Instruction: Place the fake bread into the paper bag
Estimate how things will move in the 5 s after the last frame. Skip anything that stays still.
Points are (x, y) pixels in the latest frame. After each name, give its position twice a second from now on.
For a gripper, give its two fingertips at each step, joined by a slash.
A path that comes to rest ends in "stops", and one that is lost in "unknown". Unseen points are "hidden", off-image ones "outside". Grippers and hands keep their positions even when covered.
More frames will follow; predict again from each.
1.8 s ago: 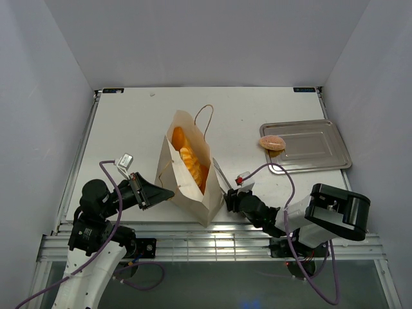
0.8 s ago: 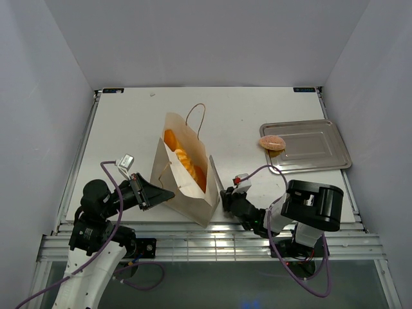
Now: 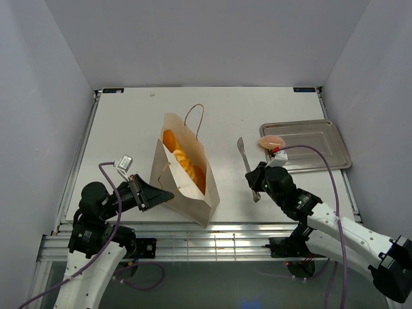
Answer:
metal tongs: (248, 169) (266, 169) (271, 168) (275, 168) (278, 170) (278, 171) (276, 168) (275, 165) stops
robot's right gripper: (248, 174)/(249, 174) (265, 173)/(267, 173) (268, 170)/(269, 172) (270, 167)/(272, 174) (276, 171)/(276, 178) (276, 172)/(276, 182) (275, 170)/(275, 179) (273, 166)/(272, 175) stops

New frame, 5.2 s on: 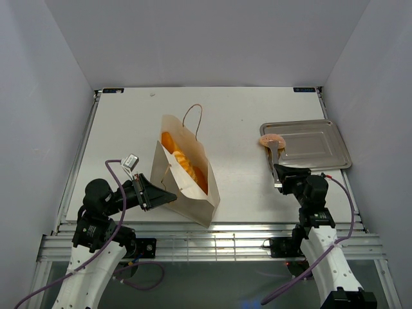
metal tongs: (276, 164) (278, 165) (279, 164) (278, 164) (274, 162) (266, 161) (263, 169) (263, 169) (262, 171) (258, 170) (247, 168)
robot's right gripper: (275, 165)/(274, 172) (277, 166)/(276, 169) (278, 164)/(277, 168) (278, 165)/(276, 172) (277, 162)/(275, 171) (274, 159)/(272, 168) (269, 164)/(272, 172) (265, 170)/(271, 175) (260, 175)/(265, 177) (255, 177)/(255, 177) (241, 175)/(242, 175)

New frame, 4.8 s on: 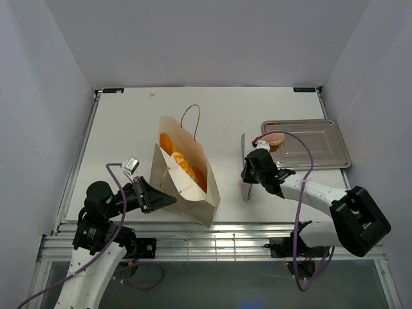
metal tongs: (248, 167) (246, 168) (246, 170) (247, 171) (246, 170) (249, 168) (259, 164) (269, 160) (279, 158) (281, 164) (279, 167)
robot's right gripper: (243, 174)/(243, 174) (240, 175)/(244, 174) (231, 170)/(251, 168) (240, 180)/(260, 179) (238, 178)/(257, 178) (240, 175)/(248, 175) (243, 170)/(245, 170) (266, 155)/(268, 156) (277, 163)/(278, 164) (279, 168)/(280, 170) (277, 170)/(279, 176)

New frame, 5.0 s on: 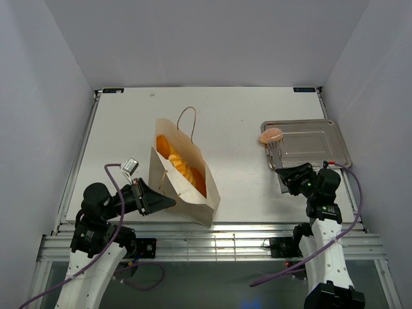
pink sprinkled bun: (271, 136) (271, 136) (271, 136) (271, 135) (271, 135) (271, 136) (271, 135) (271, 134) (270, 133) (257, 132) (231, 132)
metal tongs: (279, 167) (278, 165) (277, 163) (277, 161) (277, 160) (277, 158) (277, 158) (277, 157) (276, 156) (269, 156) (254, 158)
robot's right gripper: (277, 169)/(279, 176) (276, 170)/(277, 177) (276, 165)/(276, 172) (276, 164)/(276, 171) (276, 162)/(276, 168) (277, 160)/(277, 167) (277, 160)/(276, 167) (277, 161)/(277, 168) (276, 160)/(276, 167) (277, 158)/(276, 162) (276, 140)/(277, 143)

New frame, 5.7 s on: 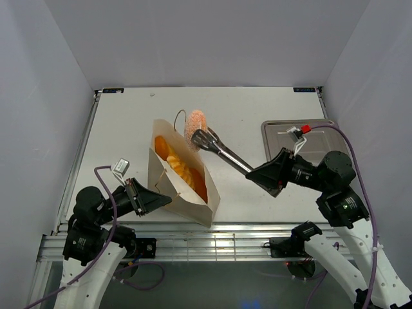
pink sprinkled bun: (196, 131) (188, 147) (181, 161) (170, 165) (169, 162) (167, 165) (187, 181) (200, 192) hidden hidden hidden
metal tongs: (234, 160) (231, 171) (227, 181) (216, 183) (214, 180) (215, 178) (222, 162) (233, 153) (252, 157) (252, 156) (246, 157)
ridged golden bread: (180, 173) (177, 175) (175, 178) (175, 178) (176, 178) (176, 178) (175, 178) stops
smooth orange loaf: (164, 150) (162, 152) (159, 155) stops
robot's left gripper: (171, 197)/(171, 197) (166, 197)/(166, 197) (164, 196)/(164, 196) stops
robot's right gripper: (246, 173)/(247, 171) (251, 187)/(251, 184) (240, 192)/(240, 189) (230, 194)/(231, 192) (228, 190)/(229, 188) (229, 190)/(230, 187) (232, 187)/(232, 186) (247, 145)/(248, 144) (251, 159)/(253, 159) (249, 162)/(252, 163) (239, 167)/(248, 168)

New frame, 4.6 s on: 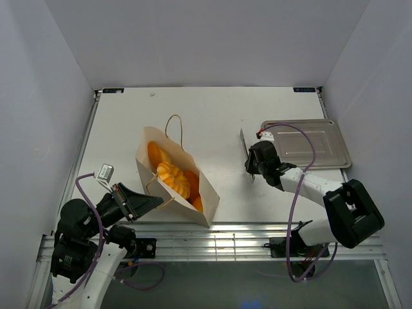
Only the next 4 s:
brown paper bag: (176, 178) (176, 178) (175, 179) (174, 179) (173, 180) (176, 159) (183, 139) (188, 140) (189, 138)
metal tongs: (250, 155) (245, 157) stops
ridged golden bread: (173, 180) (173, 180) (173, 181) (171, 182) (170, 183) (173, 162) (180, 134) (185, 128) (185, 129)
smooth orange loaf: (158, 156) (158, 156) (158, 157) (157, 157) (156, 158) (167, 135) (190, 112) (204, 112) (203, 111)
round orange bun: (190, 184) (190, 184) (189, 184) (188, 184) (186, 185) (187, 165) (192, 138) (195, 130) (194, 131)
robot's left gripper: (162, 197)/(162, 197) (163, 197)/(163, 197) (162, 195)/(162, 195) (160, 193)/(160, 193) (159, 189)/(159, 189) (162, 155)/(162, 155) (178, 112)/(178, 112) (183, 103)/(183, 103) (173, 115)/(185, 104)
robot's right gripper: (247, 164)/(249, 164) (235, 166)/(251, 167) (211, 119)/(223, 108) (184, 130)/(188, 123) (163, 141)/(162, 136) (156, 112)/(156, 112) (196, 100)/(196, 100) (212, 90)/(212, 90) (213, 100)/(220, 97)

